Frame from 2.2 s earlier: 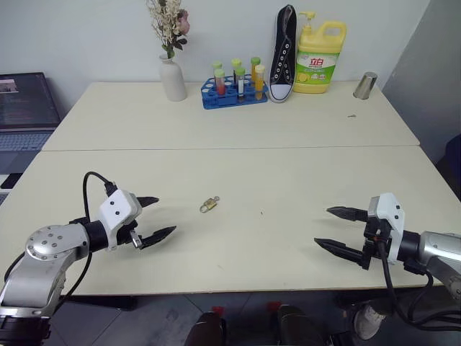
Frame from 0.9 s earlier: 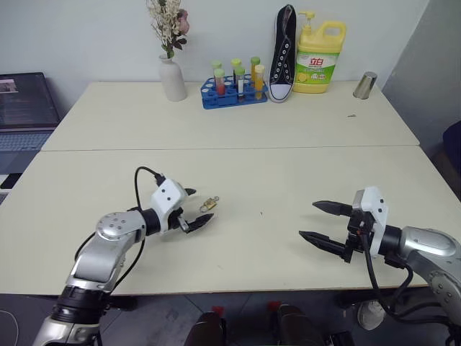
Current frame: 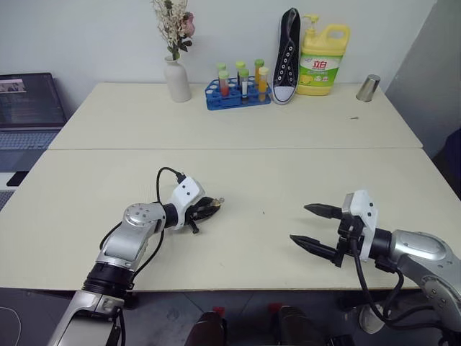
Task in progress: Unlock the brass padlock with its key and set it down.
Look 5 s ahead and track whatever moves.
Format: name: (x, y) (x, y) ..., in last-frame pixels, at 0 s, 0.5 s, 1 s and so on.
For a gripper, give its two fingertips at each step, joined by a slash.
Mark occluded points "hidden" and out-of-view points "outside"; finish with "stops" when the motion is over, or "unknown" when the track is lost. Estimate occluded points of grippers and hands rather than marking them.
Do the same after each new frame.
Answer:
brass padlock: (212, 205) (225, 206) (241, 206) (255, 206) stops
small metal key: (221, 200) (235, 202) (252, 204) (267, 206) (267, 207) (267, 208) (267, 209) (266, 208) (265, 207) hidden hidden
left gripper: (215, 200)/(220, 206) (229, 200)/(231, 207) (247, 199)/(246, 208) (262, 198)/(258, 209) stops
right gripper: (303, 207)/(290, 236) (291, 204)/(278, 232) (276, 201)/(264, 228) (264, 201)/(255, 221) (264, 205)/(262, 211) (264, 207)/(263, 210) (262, 205)/(260, 211) (261, 200)/(255, 211) (259, 195)/(249, 211) (256, 199)/(251, 209) (255, 201)/(252, 207)

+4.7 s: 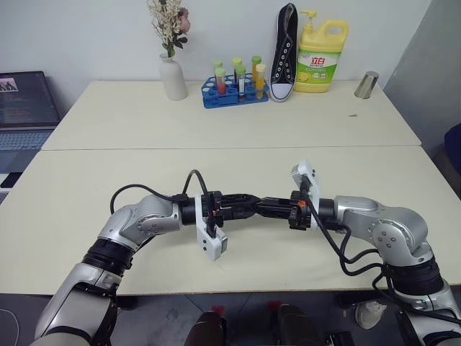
brass padlock: (254, 206) (254, 205) (255, 202) (255, 201) (255, 201) (256, 199) (257, 201) (258, 201) (258, 201) (259, 201) (263, 210)
left gripper: (261, 200)/(256, 211) (261, 197)/(259, 213) (250, 176)/(254, 193) (247, 184)/(247, 194) (252, 196)/(249, 201) (253, 201)/(254, 204) (251, 193)/(249, 197) (254, 192)/(252, 197) (257, 193)/(254, 197) (259, 193)/(257, 197) (233, 203)/(231, 224)
right gripper: (255, 202)/(252, 208) (255, 200)/(252, 207) (258, 199)/(254, 206) (259, 199)/(256, 206) (260, 199)/(256, 206) (261, 197)/(257, 204) (261, 199)/(258, 206) (261, 200)/(258, 207) (261, 201)/(257, 208) (260, 203)/(256, 209) (265, 210)/(262, 217)

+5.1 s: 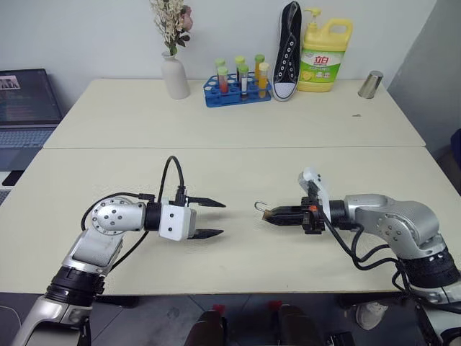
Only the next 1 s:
left gripper: (226, 206)/(224, 231) (230, 205)/(227, 244) (221, 199)/(227, 234)
right gripper: (267, 212)/(263, 218) (260, 213)/(256, 220) (291, 193)/(280, 218)

